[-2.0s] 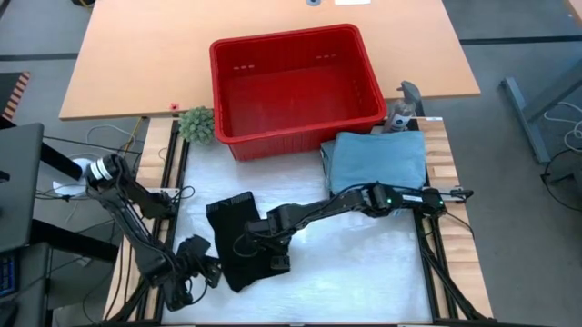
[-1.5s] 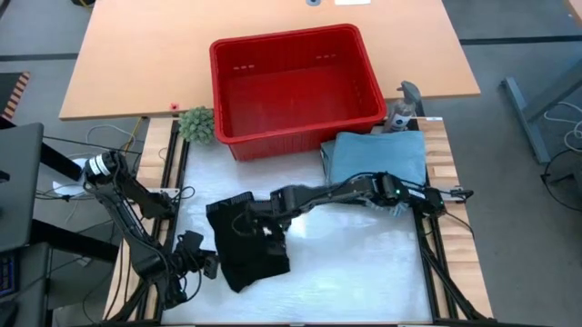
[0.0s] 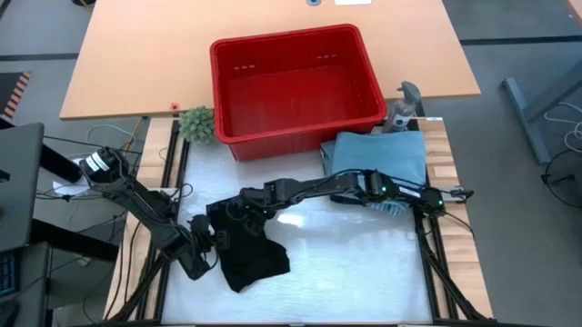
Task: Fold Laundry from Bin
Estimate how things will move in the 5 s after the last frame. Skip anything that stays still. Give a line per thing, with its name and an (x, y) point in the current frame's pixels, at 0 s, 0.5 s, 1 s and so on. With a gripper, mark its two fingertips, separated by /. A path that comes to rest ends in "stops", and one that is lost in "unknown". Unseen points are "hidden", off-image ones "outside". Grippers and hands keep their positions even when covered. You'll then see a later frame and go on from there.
black boxer briefs: (246, 242) (246, 241) (249, 236) (249, 206) (250, 197) (254, 224) (255, 245) (255, 248) stops
robot's left gripper: (220, 237)/(231, 236) (225, 230)/(230, 229) (233, 220)/(233, 220) (229, 187)/(229, 187) (240, 174)/(240, 174) (244, 232)/(244, 232) (243, 268)/(243, 269) (243, 267)/(244, 270) (238, 274)/(239, 278) (229, 283)/(229, 287) (229, 225)/(230, 228)
robot's right gripper: (253, 224)/(261, 214) (259, 230)/(260, 229) (262, 217)/(262, 217) (267, 186)/(267, 186) (269, 179)/(269, 178) (284, 234)/(285, 234) (291, 262)/(295, 251) (273, 266)/(277, 249) (270, 258)/(273, 248) stops

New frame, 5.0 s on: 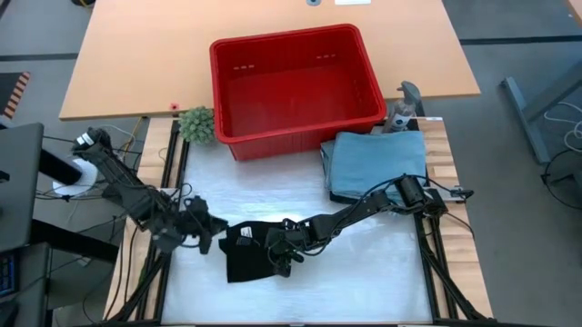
black boxer briefs: (254, 251) (254, 249) (254, 247) (253, 249) (252, 248) (250, 240) (249, 239) (249, 239) (245, 237) stops
robot's left gripper: (229, 225)/(230, 228) (238, 231)/(239, 239) (243, 235)/(247, 245) (243, 248)/(245, 253) (246, 243)/(246, 243) (235, 232)/(235, 232) (236, 230)/(236, 230) (236, 230)/(236, 230) (237, 229)/(237, 229) (238, 228)/(238, 228) (232, 229)/(232, 230)
robot's right gripper: (270, 259)/(272, 250) (269, 258)/(272, 246) (269, 257)/(272, 245) (269, 257)/(272, 245) (266, 254)/(269, 242) (273, 242)/(277, 230) (270, 238)/(279, 232) (272, 247)/(282, 243) (264, 242)/(274, 239) (263, 241)/(267, 240) (261, 242)/(262, 241)

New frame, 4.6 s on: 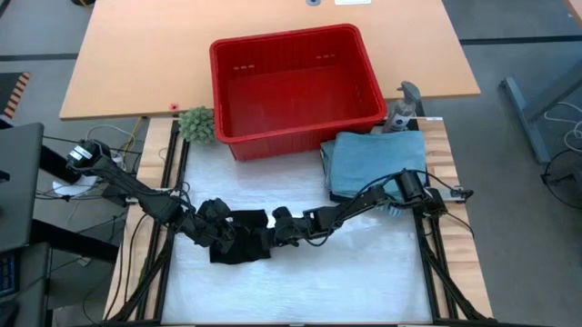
black boxer briefs: (240, 236) (241, 238) (241, 239) (243, 243) (242, 248) (242, 252) (238, 250) (236, 245) (235, 241) (234, 239) (247, 243)
robot's left gripper: (238, 228)/(238, 228) (228, 231)/(229, 234) (226, 228)/(234, 236) (229, 232)/(238, 239) (231, 244)/(231, 244) (235, 249)/(235, 249) (229, 248)/(229, 248) (226, 245)/(226, 245) (222, 245)/(222, 245) (221, 242)/(221, 242) (252, 257)/(252, 257)
robot's right gripper: (263, 241)/(264, 240) (262, 241)/(263, 241) (263, 243)/(264, 242) (263, 244)/(264, 243) (263, 244)/(264, 243) (261, 244)/(262, 244) (257, 241)/(257, 241) (252, 234)/(253, 233) (246, 226)/(246, 225) (243, 223)/(243, 223) (258, 238)/(259, 237)

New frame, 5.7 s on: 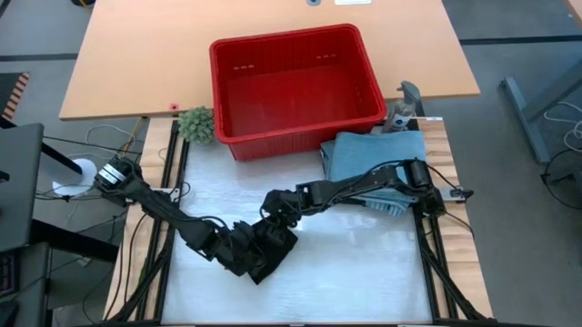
black boxer briefs: (265, 249) (259, 251) (260, 246) (260, 245) (260, 245) (261, 245) stops
robot's left gripper: (255, 255)/(255, 255) (245, 251)/(245, 251) (241, 248)/(243, 250) (230, 237)/(239, 243) (227, 237)/(234, 245) (231, 230)/(237, 237) (254, 236)/(260, 244) (246, 232)/(253, 239) (245, 236)/(252, 243) (246, 236)/(254, 242) (239, 235)/(245, 241)
robot's right gripper: (269, 227)/(269, 226) (263, 232)/(264, 230) (267, 228)/(268, 225) (268, 228)/(269, 225) (269, 228)/(271, 225) (270, 227)/(271, 224) (269, 225)/(271, 222) (269, 224)/(271, 221) (269, 224)/(274, 217) (267, 210)/(273, 201) (275, 229)/(283, 218)

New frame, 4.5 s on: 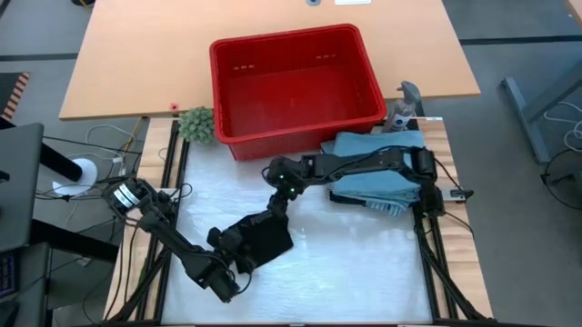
black boxer briefs: (258, 239) (258, 241) (258, 241) (258, 241) (258, 241) (258, 240) (258, 240) (259, 239) (265, 232) (283, 210) (306, 186)
robot's left gripper: (246, 236)/(254, 242) (239, 235)/(245, 241) (230, 249)/(238, 254) (226, 260)/(242, 261) (235, 261)/(250, 261) (229, 253)/(246, 254) (235, 254)/(250, 253) (242, 246)/(252, 245) (251, 240)/(252, 240) (266, 226)/(266, 226) (291, 176)/(291, 176)
robot's right gripper: (267, 210)/(273, 201) (275, 229)/(283, 218) (279, 226)/(289, 216) (280, 230)/(291, 219) (277, 229)/(289, 218) (278, 229)/(290, 219) (276, 235)/(287, 225) (279, 233)/(286, 228) (285, 230)/(285, 230) (297, 215)/(297, 214) (329, 183)/(330, 183)

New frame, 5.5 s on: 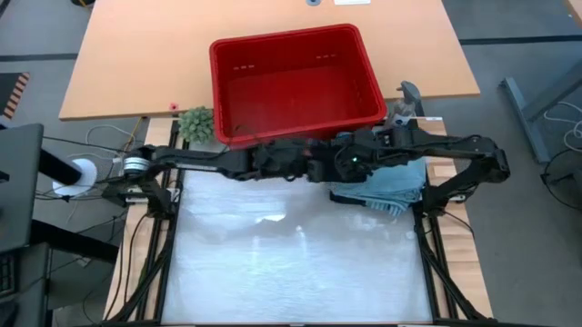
black boxer briefs: (333, 159) (362, 148) (366, 153) (368, 158) stops
robot's left gripper: (325, 161)/(325, 161) (358, 150)/(358, 150) (353, 157)/(353, 157) (352, 159)/(356, 162) (343, 138)/(351, 145) (336, 127)/(343, 139) (333, 138)/(339, 152) (315, 145)/(322, 159) (304, 185)/(312, 193) (325, 199)/(334, 202) (337, 193)/(349, 198)
robot's right gripper: (355, 160)/(356, 160) (385, 147)/(386, 146) (392, 150)/(393, 150) (396, 157)/(402, 155) (393, 145)/(405, 142) (366, 142)/(366, 142) (351, 154)/(351, 154) (349, 138)/(351, 137) (390, 135)/(397, 131) (393, 140)/(400, 137) (391, 141)/(398, 138)

